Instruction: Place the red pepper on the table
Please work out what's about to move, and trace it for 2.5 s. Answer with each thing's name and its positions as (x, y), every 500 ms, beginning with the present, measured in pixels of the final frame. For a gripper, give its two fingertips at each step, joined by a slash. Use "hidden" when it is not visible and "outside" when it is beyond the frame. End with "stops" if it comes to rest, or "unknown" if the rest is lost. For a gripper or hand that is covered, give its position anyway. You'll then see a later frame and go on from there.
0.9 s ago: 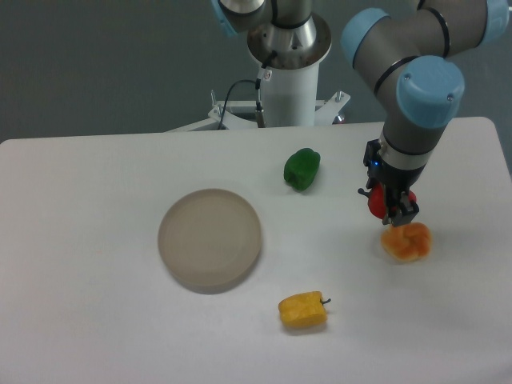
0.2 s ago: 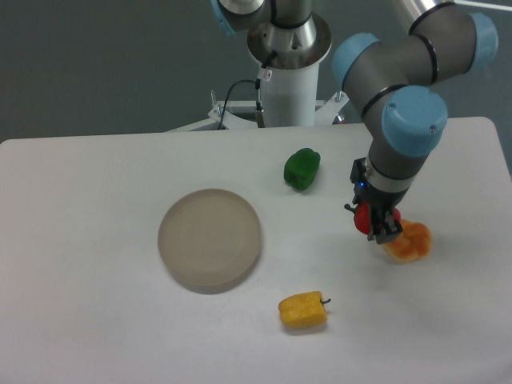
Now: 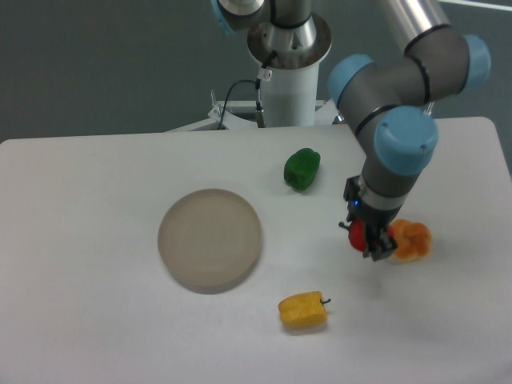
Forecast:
red pepper: (370, 236) (357, 278) (362, 290) (362, 286) (362, 283) (362, 279)
robot gripper: (382, 255)/(366, 232) (366, 297)/(352, 274) (369, 309)/(357, 285) (375, 284)/(362, 260) (381, 260)/(367, 235) (387, 235)/(372, 210)

